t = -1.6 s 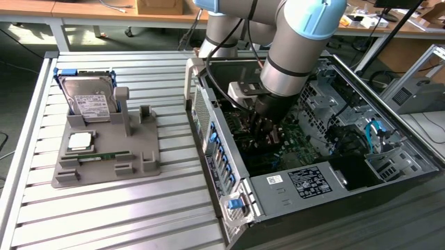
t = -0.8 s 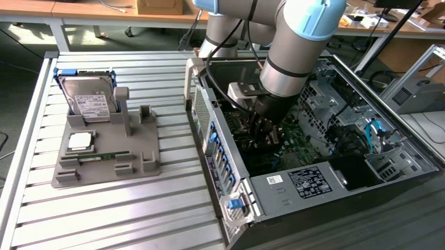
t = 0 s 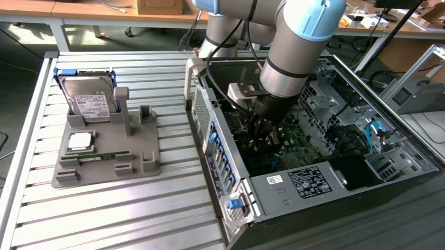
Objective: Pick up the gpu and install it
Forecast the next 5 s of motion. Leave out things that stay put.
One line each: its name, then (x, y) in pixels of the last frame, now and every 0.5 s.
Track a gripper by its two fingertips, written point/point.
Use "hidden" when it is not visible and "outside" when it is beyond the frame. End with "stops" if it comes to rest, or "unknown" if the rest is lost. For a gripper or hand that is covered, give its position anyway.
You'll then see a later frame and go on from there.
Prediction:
gripper: (249, 144)/(252, 152) (248, 142)/(253, 153) (250, 139)/(255, 150) (252, 132)/(257, 143) (253, 131)/(255, 135) (259, 132)/(259, 133) (267, 132)/(267, 133) (276, 132)/(276, 133) (284, 132)/(284, 132) (288, 131)/(288, 132) (288, 132)/(288, 132)

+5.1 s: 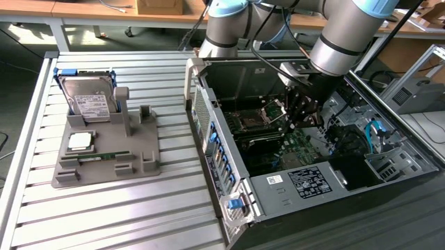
gripper: (288, 132)/(288, 132) (288, 132)/(288, 132) (285, 133)/(285, 133) (281, 134)/(281, 135) (280, 132)/(280, 132) (270, 133)/(270, 134) (260, 136)/(260, 136) (252, 138)/(252, 138) stops

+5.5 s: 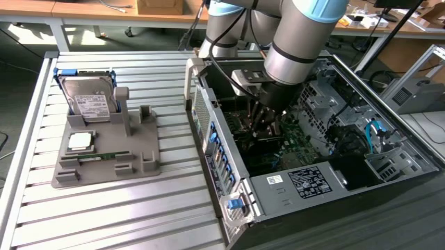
gripper: (251, 141)/(252, 141) (252, 143)/(252, 143) (252, 143)/(252, 144) (251, 141)/(251, 141) (251, 141)/(251, 141) (249, 142)/(250, 142) (248, 143)/(248, 143) (249, 140)/(249, 140) (253, 133)/(253, 134) (260, 132)/(261, 132) (273, 130)/(273, 130)

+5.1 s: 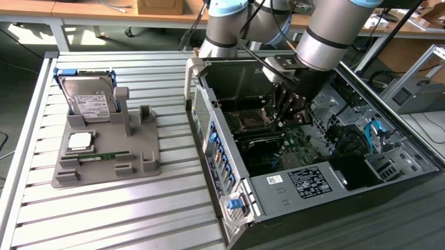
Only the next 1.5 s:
gripper: (274, 130)/(275, 130) (283, 129)/(283, 129) (292, 127)/(292, 128) (296, 127)/(296, 127)

